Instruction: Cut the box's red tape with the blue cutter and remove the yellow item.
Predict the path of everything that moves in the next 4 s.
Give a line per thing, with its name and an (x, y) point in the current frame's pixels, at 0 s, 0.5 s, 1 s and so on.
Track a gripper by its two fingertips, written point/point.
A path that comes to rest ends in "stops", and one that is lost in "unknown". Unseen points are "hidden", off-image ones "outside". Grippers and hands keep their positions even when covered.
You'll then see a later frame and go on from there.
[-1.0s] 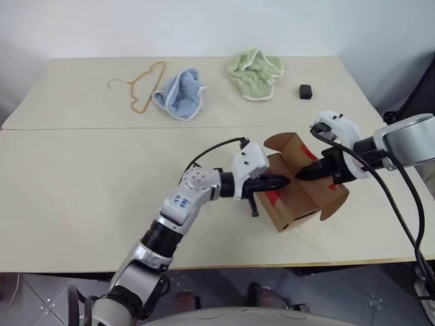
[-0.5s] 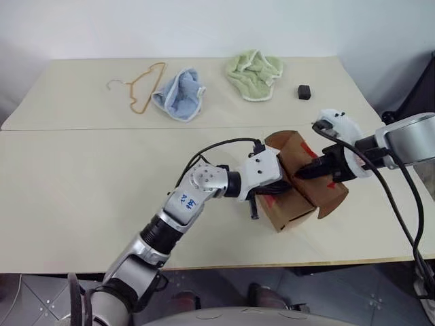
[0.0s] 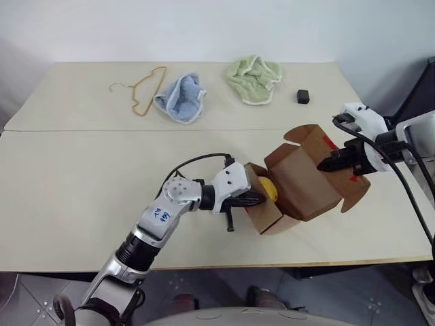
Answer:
cardboard box with red tape: (303, 182) (283, 192) (279, 191) (277, 192) (276, 192) (277, 195) (277, 198) (269, 194) (268, 193)
yellow plush toy: (263, 190) (250, 190) (248, 189) (245, 190) (244, 190) (244, 189) (245, 187) (191, 146) (101, 155)
left gripper: (266, 197)/(265, 200) (235, 204)/(235, 206) (188, 200)/(192, 207) (126, 197)/(138, 210) (163, 154)/(168, 181) (201, 165)/(203, 185) (240, 176)/(238, 188) (189, 141)/(190, 147) (96, 152)/(104, 156)
right gripper: (317, 166)/(317, 169) (304, 189)/(304, 191) (311, 184)/(309, 201) (326, 179)/(320, 215) (341, 179)/(332, 225) (343, 180)/(328, 224) (346, 181)/(323, 224) (314, 175)/(297, 218) (269, 171)/(262, 217)

